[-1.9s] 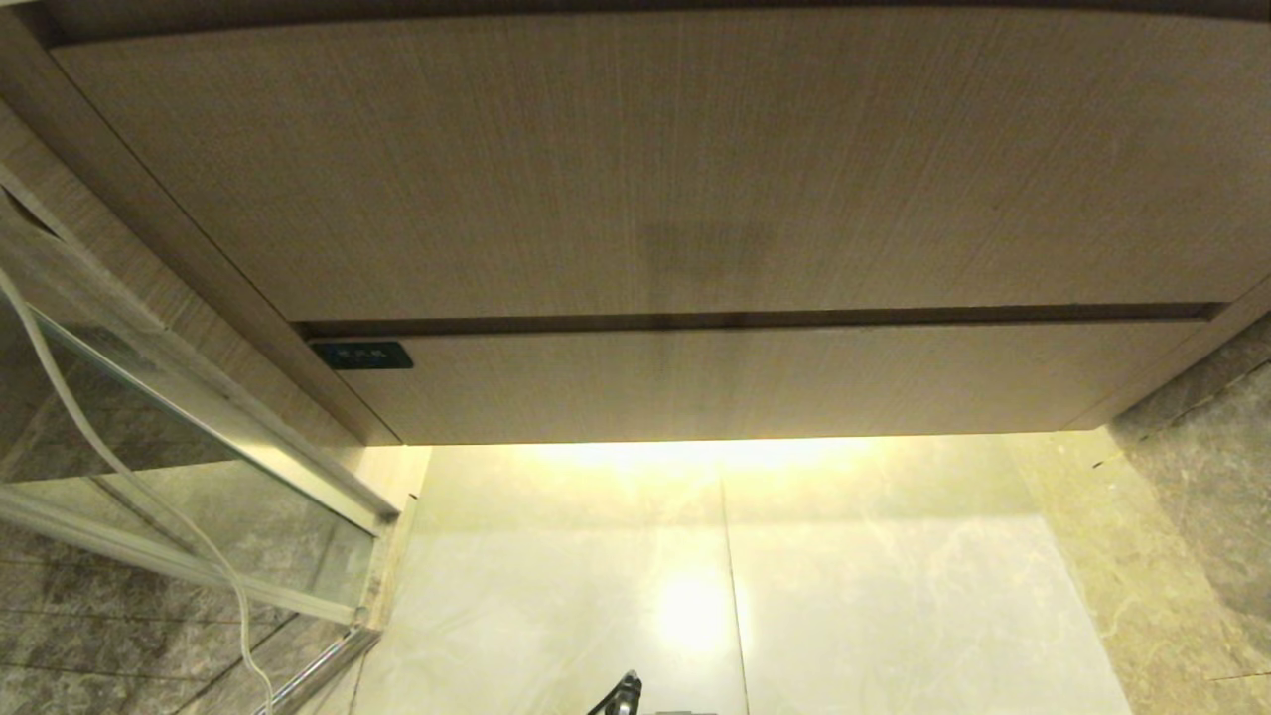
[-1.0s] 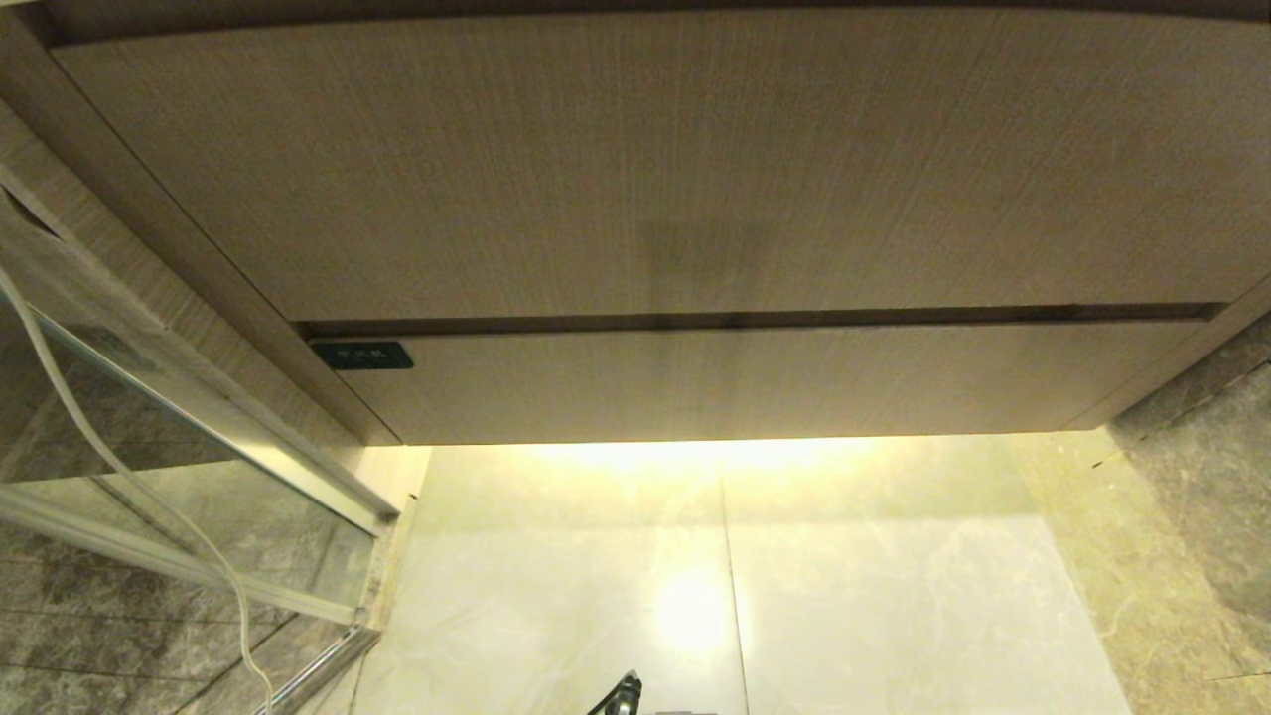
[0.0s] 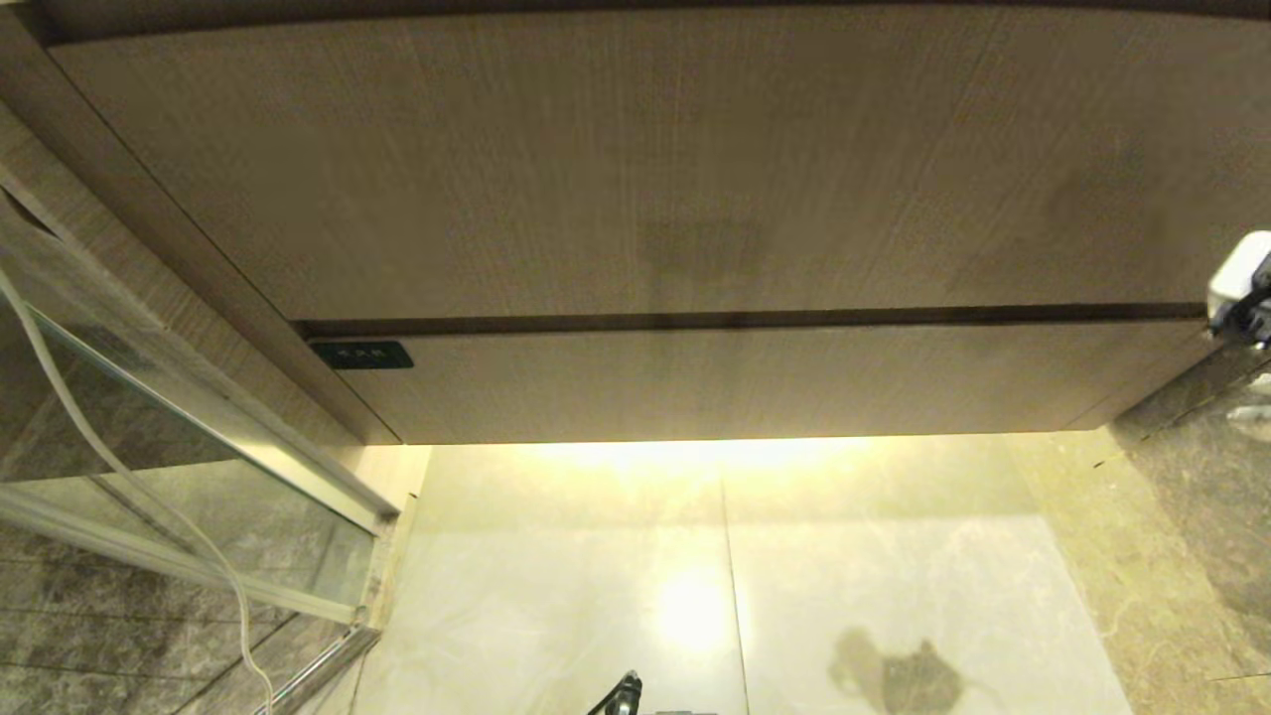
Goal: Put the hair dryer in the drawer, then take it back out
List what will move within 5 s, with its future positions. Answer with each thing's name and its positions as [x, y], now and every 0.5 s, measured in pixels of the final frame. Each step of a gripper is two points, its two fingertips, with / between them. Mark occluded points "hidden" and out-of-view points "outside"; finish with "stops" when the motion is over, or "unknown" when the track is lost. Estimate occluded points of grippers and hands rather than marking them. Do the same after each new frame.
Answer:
robot's right gripper: [1235, 426]/[1256, 399] [1140, 498]/[1159, 397] [973, 467]/[990, 359] [895, 461]/[912, 358] [848, 449]/[871, 355] [833, 443]/[853, 353] [835, 453]/[847, 362] [842, 456]/[846, 366] [882, 497]/[874, 402] [843, 451]/[854, 359] [825, 420]/[851, 332]

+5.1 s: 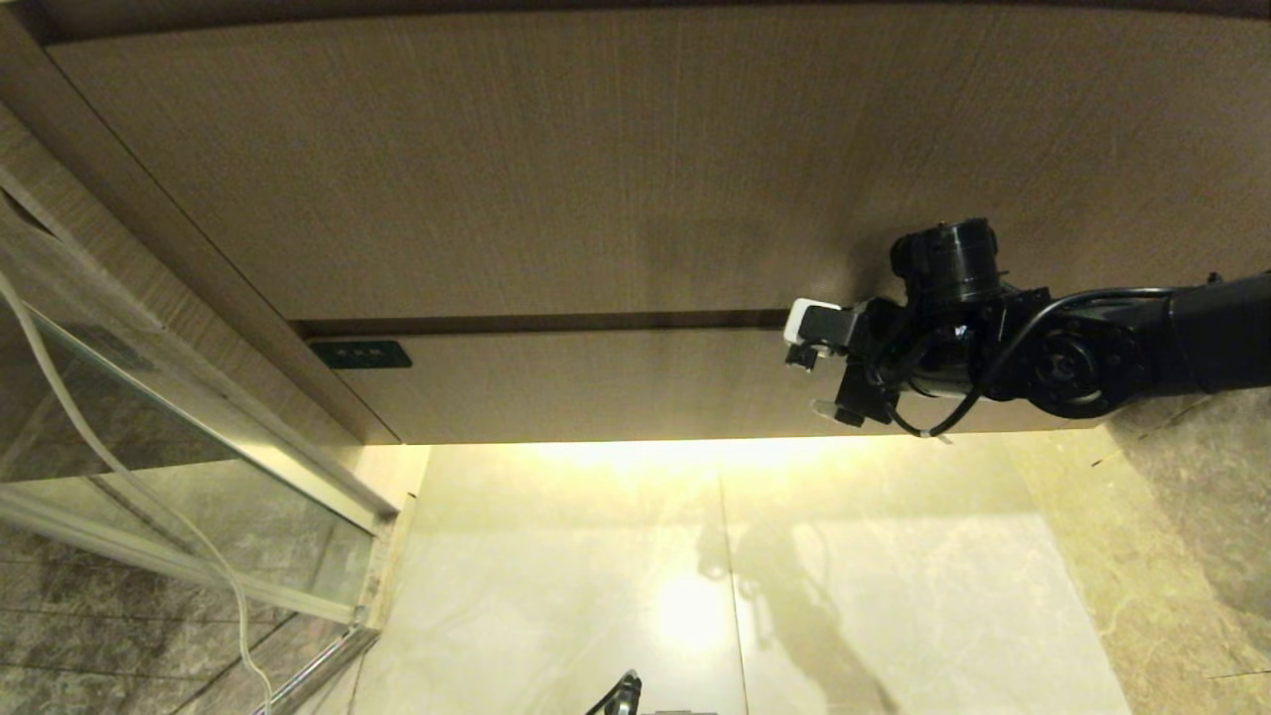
wide wooden drawer: [755, 381] [755, 386] [755, 397] [756, 411] [757, 432] [757, 458] [757, 487] [757, 518] stops
robot's right gripper: [810, 410]/[838, 325] [798, 415]/[818, 335] [834, 450]/[847, 368] [880, 506]/[896, 418] [848, 452]/[876, 360] [906, 407]/[957, 309] [1178, 283]/[1257, 212] outside outside stops

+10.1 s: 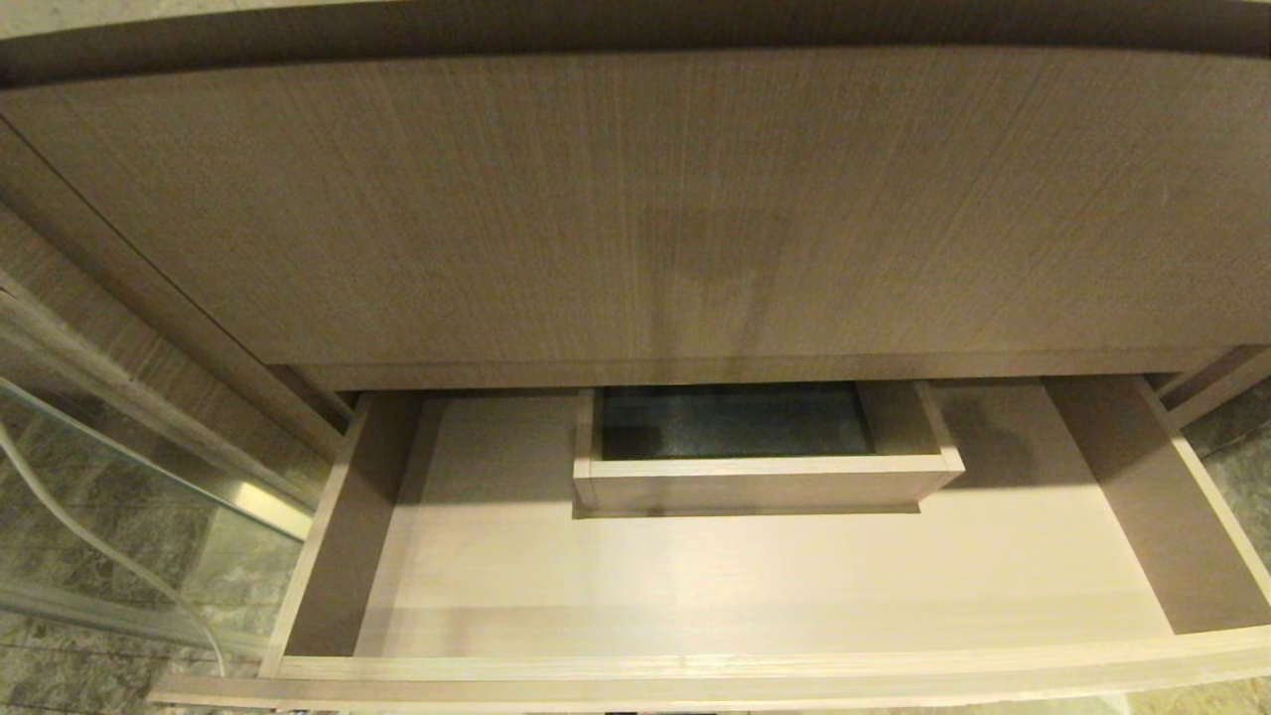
wide wooden drawer: [759, 546] [760, 554] [755, 563] [749, 573] [748, 590] [743, 597] [743, 630] [746, 671] [747, 681] stops
white hair dryer: hidden hidden hidden [1155, 76] [1137, 139] [1102, 199] [1116, 228] [1155, 274] [1165, 286] stops

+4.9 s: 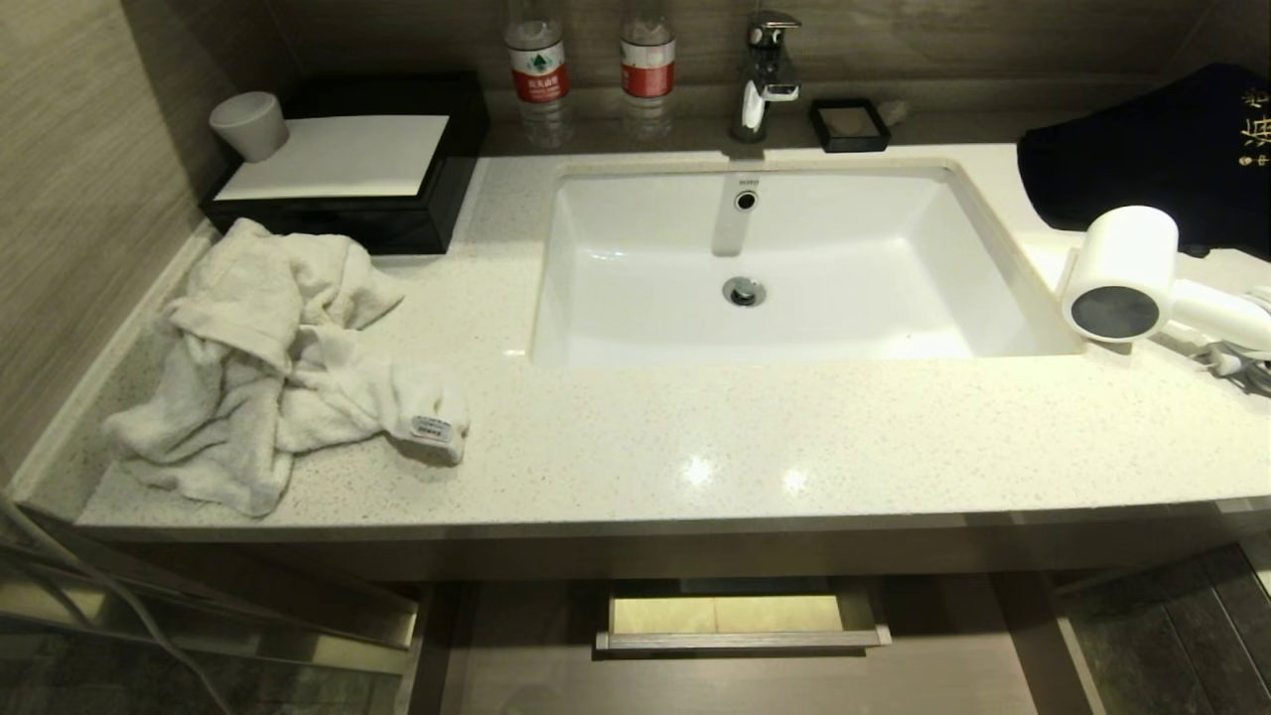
white hair dryer: [1168, 290] [1168, 290] [1168, 290] [1168, 290] [1168, 290] [1168, 290] [1168, 290] [1167, 291] [1171, 302] [1210, 364] [1237, 415]
robot's right gripper: outside outside [1191, 225]/[1253, 195] outside outside [1249, 312]/outside [1234, 373]/outside [1200, 366]/[1251, 293] [1226, 351]/[1250, 316] outside outside

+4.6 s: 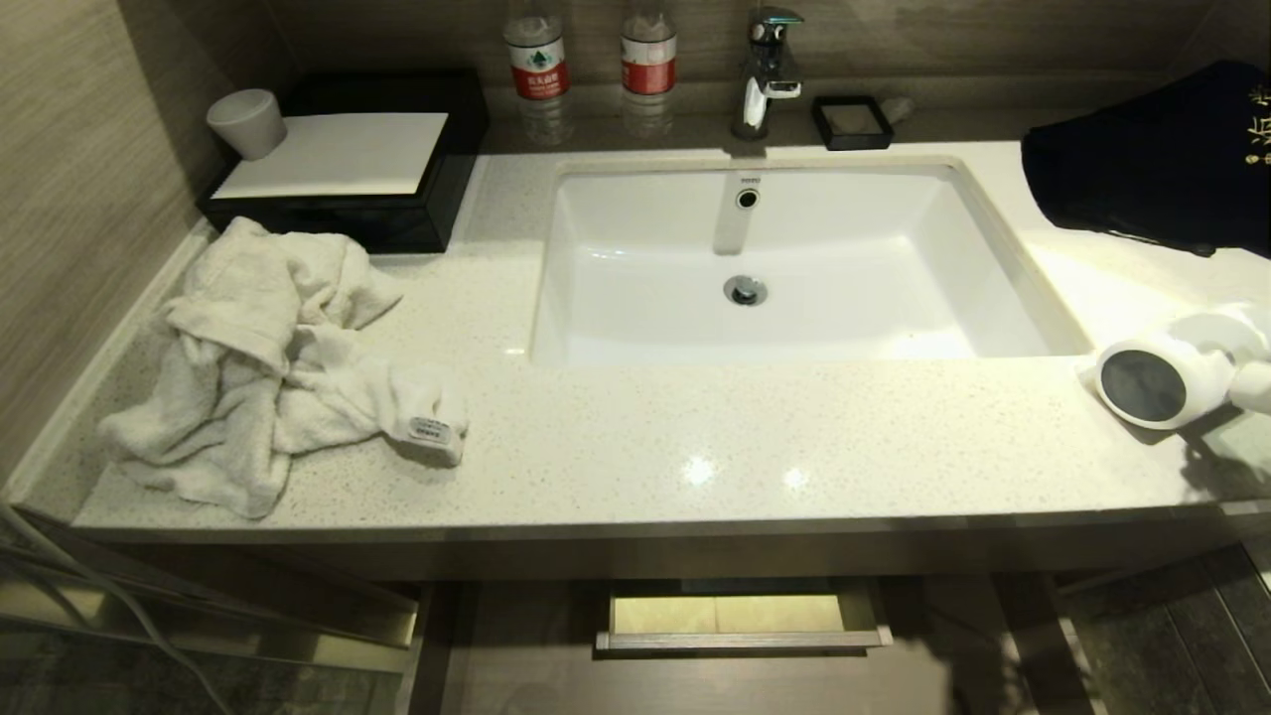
white hair dryer: [1217, 377] [1241, 424] [1259, 471] [1261, 494] [1269, 475] hidden hidden [1249, 657] [1249, 660] [1248, 664] [1256, 677]

